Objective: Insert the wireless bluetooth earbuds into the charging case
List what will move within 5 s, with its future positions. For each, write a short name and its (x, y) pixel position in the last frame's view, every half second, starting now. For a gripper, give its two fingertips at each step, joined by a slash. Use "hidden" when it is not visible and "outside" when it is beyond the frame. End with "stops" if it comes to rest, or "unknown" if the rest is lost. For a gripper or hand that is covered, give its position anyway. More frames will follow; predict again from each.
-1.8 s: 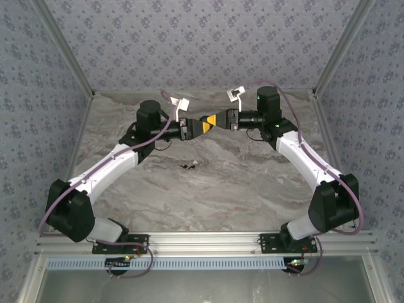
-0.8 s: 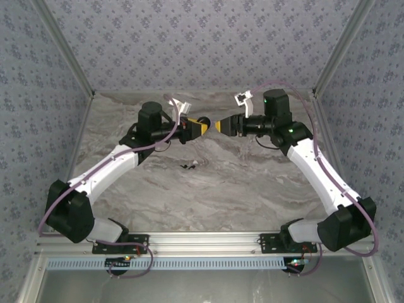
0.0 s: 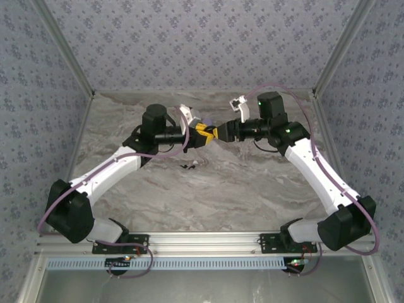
black charging case: (210, 131) (211, 133) (209, 134) (196, 133) (187, 134) (182, 136) (177, 137) stops
black earbud: (191, 167) (191, 167) (191, 167) (191, 167) (191, 167) (191, 167) (191, 167) (192, 167) (197, 167) (211, 165) (213, 165)
robot's left gripper: (211, 132)/(212, 136) (211, 136)/(213, 139) (212, 137)/(214, 140) (196, 137)/(198, 140) (182, 140)/(185, 143) (176, 142)/(180, 144) stops
robot's right gripper: (214, 132)/(220, 129) (216, 130)/(223, 128) (219, 127)/(227, 125) (222, 133)/(232, 133) (205, 153)/(213, 153) (193, 159)/(200, 159) (190, 162)/(197, 162) (191, 166)/(197, 165) (196, 165)/(199, 165) (212, 163)/(216, 163) (212, 161)/(220, 159)

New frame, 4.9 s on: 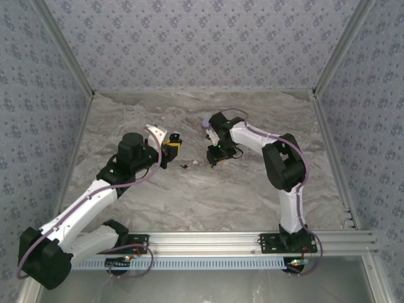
black charging case: (175, 139) (175, 139) (176, 140) (176, 140) (176, 140) (176, 140) (176, 140) (176, 140) (176, 140) (176, 140) (186, 141)
black earbud: (213, 165) (213, 165) (213, 165) (213, 165) (213, 165) (213, 165) (213, 165) (213, 165) (213, 165) (213, 165) (220, 160)
robot's left gripper: (175, 143)/(178, 145) (176, 143)/(179, 146) (176, 144)/(179, 146) (176, 144)/(180, 146) (176, 144)/(180, 146) (176, 144)/(180, 146) (176, 144)/(180, 146) (176, 143)/(180, 146) (176, 144)/(179, 146) (176, 144)/(179, 147) (186, 145)/(189, 147)
robot's right gripper: (212, 162)/(219, 160) (221, 164)/(223, 164) (220, 166)/(222, 165) (217, 163)/(219, 163) (216, 161)/(218, 161) (212, 158)/(217, 157) (209, 162)/(215, 160) (209, 162)/(214, 161) (210, 163)/(214, 162) (211, 163)/(214, 162) (218, 156)/(221, 157)

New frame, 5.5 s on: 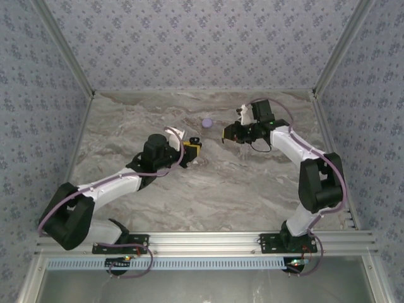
black charging case: (194, 142) (201, 137) (204, 135) (207, 131) (208, 129) (207, 129) (207, 129) (205, 130) (201, 131) (186, 135) (176, 137)
black earbud: (223, 140) (220, 129) (214, 126) (211, 125) (210, 126) (209, 127) (209, 128) (207, 129) (204, 130) (189, 134) (178, 136)
robot's left gripper: (195, 146)/(198, 147) (202, 141)/(205, 143) (205, 137)/(207, 139) (208, 134)/(210, 135) (209, 132)/(211, 133) (209, 132)/(211, 133) (208, 131)/(210, 133) (208, 132)/(211, 134) (202, 134)/(205, 136) (186, 140)/(189, 142) (174, 140)/(178, 143)
robot's right gripper: (222, 136)/(224, 137) (220, 123)/(222, 124) (214, 120)/(215, 121) (210, 121)/(212, 121) (209, 122)/(211, 122) (209, 122)/(211, 122) (209, 125)/(211, 125) (208, 126)/(212, 126) (216, 127)/(225, 126) (209, 145)/(217, 145) (191, 157)/(197, 156)

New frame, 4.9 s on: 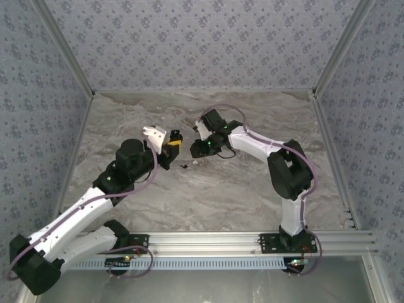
black earbud: (184, 166) (184, 166) (184, 166) hidden hidden hidden hidden hidden hidden hidden (205, 167)
robot's right gripper: (193, 155)/(199, 154) (185, 162)/(190, 161) (183, 165)/(189, 164) (186, 166)/(189, 165) (203, 168)/(205, 167) (211, 172)/(214, 171) (212, 174)/(218, 171) (210, 170)/(214, 168) (213, 175)/(214, 174) stops

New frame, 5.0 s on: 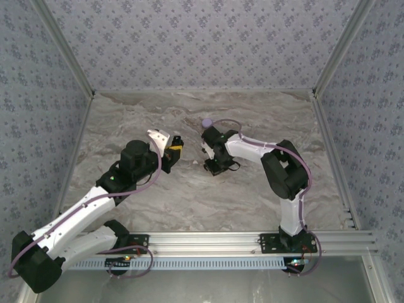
black charging case: (177, 141) (177, 141) (177, 141) (177, 141) (177, 141) (177, 141) (177, 141) (180, 143) (186, 144) (193, 146) (197, 145)
black earbud: (180, 140) (180, 140) (180, 140) (180, 140) (180, 140) (180, 140) (180, 140) (183, 142) (188, 143) (195, 145) (200, 144)
black earbud: (205, 167) (205, 167) (205, 167) (205, 167) (205, 167) (205, 167) (206, 168) (211, 166) (217, 163) (221, 155) (220, 142)
robot's left gripper: (176, 145)/(180, 147) (176, 145)/(180, 147) (176, 145)/(180, 147) (176, 145)/(180, 147) (176, 145)/(180, 147) (176, 145)/(180, 147) (176, 145)/(180, 147) (178, 146)/(181, 148) (185, 147)/(188, 149) (193, 149)/(196, 151) (198, 148)/(201, 150)
robot's right gripper: (215, 173)/(216, 172) (202, 159)/(209, 157) (203, 164)/(209, 162) (202, 165)/(208, 163) (201, 167)/(208, 165) (202, 167)/(208, 165) (203, 166)/(208, 165) (205, 165)/(208, 165) (215, 161)/(219, 161) (221, 151)/(224, 152) (219, 137)/(222, 138)

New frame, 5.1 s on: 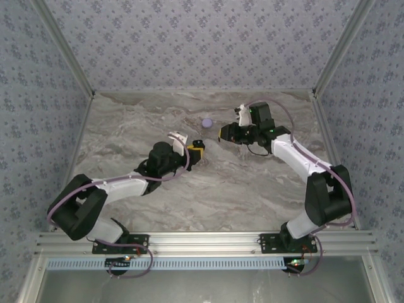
black charging case: (198, 145) (202, 145) (205, 141) (205, 139) stops
black earbud: (219, 139) (212, 135) (205, 134) (204, 134) (204, 134) stops
robot's left gripper: (199, 148)/(201, 150) (203, 148)/(205, 149) (205, 144)/(207, 145) (207, 141)/(209, 142) stops
robot's right gripper: (219, 134)/(222, 135) (212, 130)/(214, 131) (205, 130)/(208, 130) (204, 130)/(206, 130) (204, 130)/(206, 130) (204, 131)/(206, 131) stops

